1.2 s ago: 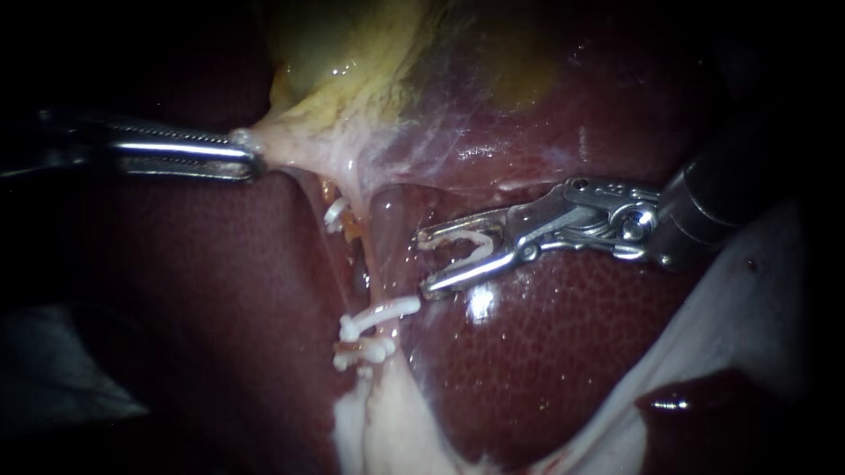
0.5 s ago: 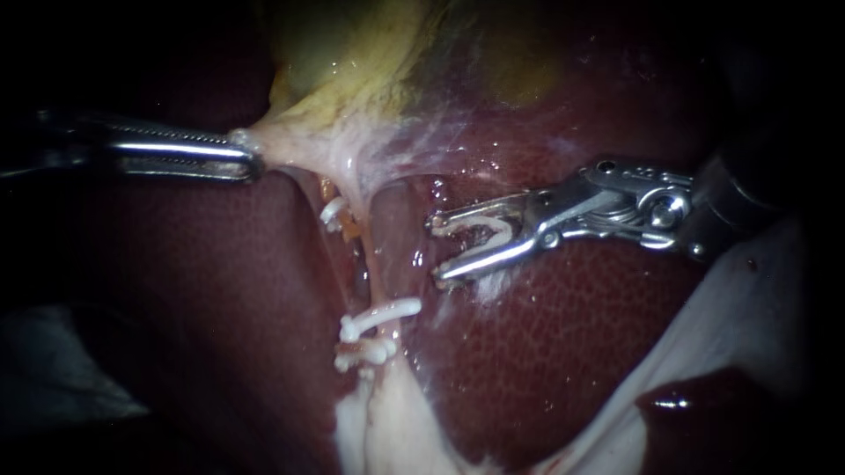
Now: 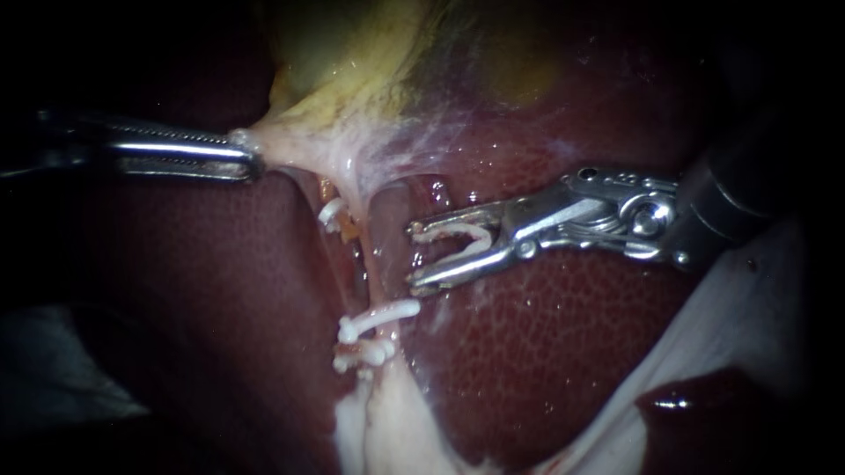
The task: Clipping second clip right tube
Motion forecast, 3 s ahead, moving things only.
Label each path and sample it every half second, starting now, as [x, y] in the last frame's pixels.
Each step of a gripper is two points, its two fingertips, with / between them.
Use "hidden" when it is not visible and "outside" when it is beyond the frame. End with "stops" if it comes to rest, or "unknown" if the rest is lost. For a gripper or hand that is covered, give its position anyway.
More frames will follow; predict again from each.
white surgical clip: [458, 244] [434, 263] [411, 284] [391, 309] [371, 325] stops
right gripper: [411, 231]/[408, 284] [384, 247]/[385, 303] [360, 267]/[364, 323] [342, 296]/[348, 348] [320, 310]/[328, 365] [317, 314]/[325, 368] [314, 317]/[322, 371]

